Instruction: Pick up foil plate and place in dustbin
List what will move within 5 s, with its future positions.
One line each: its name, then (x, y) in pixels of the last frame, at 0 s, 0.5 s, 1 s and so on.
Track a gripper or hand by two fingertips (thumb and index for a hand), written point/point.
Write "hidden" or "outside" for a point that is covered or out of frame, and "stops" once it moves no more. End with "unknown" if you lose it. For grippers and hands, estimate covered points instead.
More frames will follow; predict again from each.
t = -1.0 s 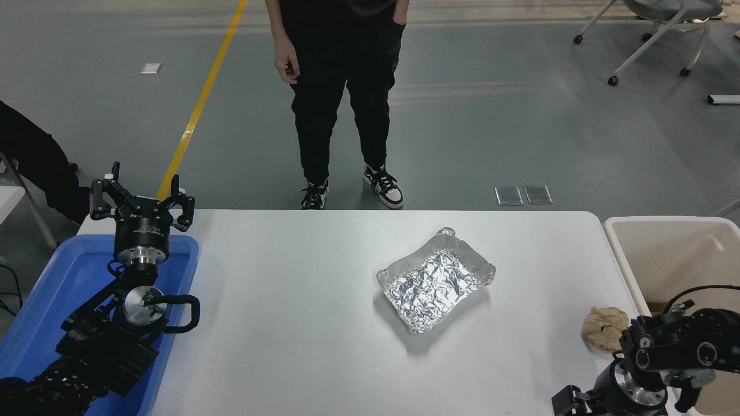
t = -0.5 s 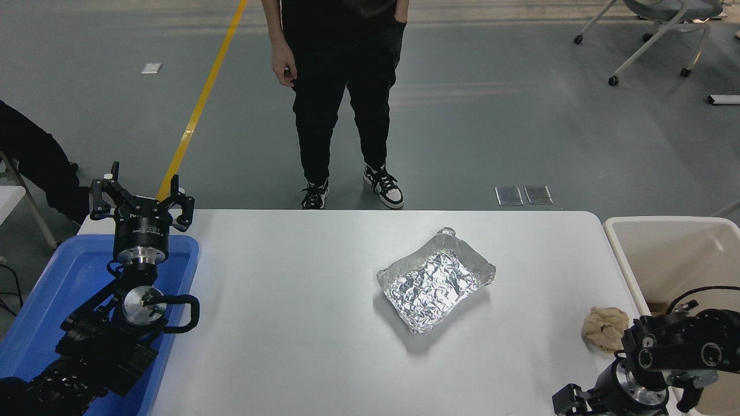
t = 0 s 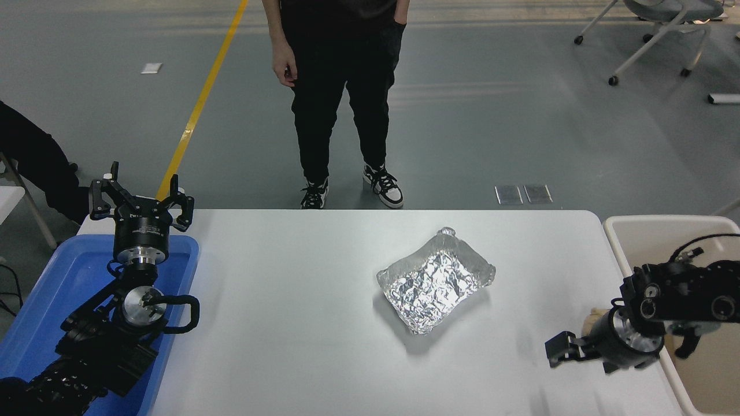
aluminium foil plate: (436, 281) (436, 281) (436, 281) (436, 281) (436, 281) (437, 282) (431, 293) (423, 302) (436, 258) (471, 195) (568, 190)
left hand: (295, 77)/(291, 86) (295, 77)/(291, 86) (295, 77)/(291, 86) (297, 79)/(293, 87) (295, 79)/(293, 87) (295, 79)/(293, 87) (295, 78)/(292, 86) (287, 74)/(284, 82) (274, 75)/(271, 83) (250, 78)/(246, 87) (243, 77)/(238, 86)
robot's right gripper: (557, 360)/(608, 366) (527, 253)/(580, 258) (451, 247)/(502, 263) (443, 267)/(487, 290) (460, 292)/(492, 309) (467, 298)/(483, 306) (464, 305)/(468, 308) (461, 309)/(461, 309) (477, 267)/(477, 267) (513, 182)/(513, 182) (642, 165)/(642, 165)

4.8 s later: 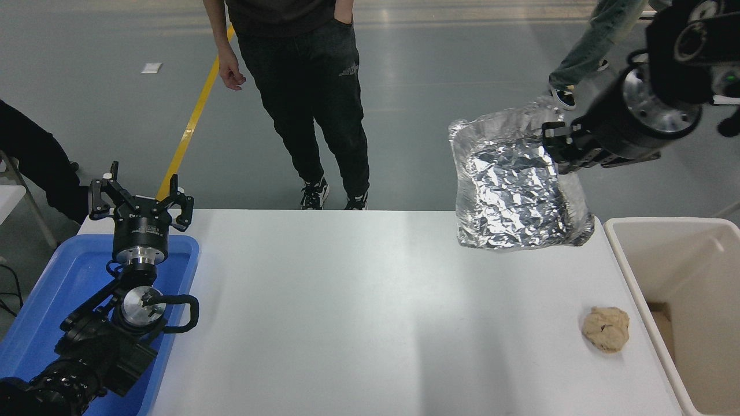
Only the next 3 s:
aluminium foil plate: (518, 179) (652, 208) (727, 249) (718, 291) hidden hidden hidden
left hand: (244, 80)/(239, 89) (243, 72)/(236, 81) (249, 82)/(242, 91) (268, 109)/(264, 119) (285, 122)/(283, 131) (288, 114)/(286, 123) (291, 106)/(288, 113)
robot's right gripper: (574, 168)/(574, 168) outside outside outside (730, 295)/outside (682, 266)/outside (558, 235)/(613, 247)

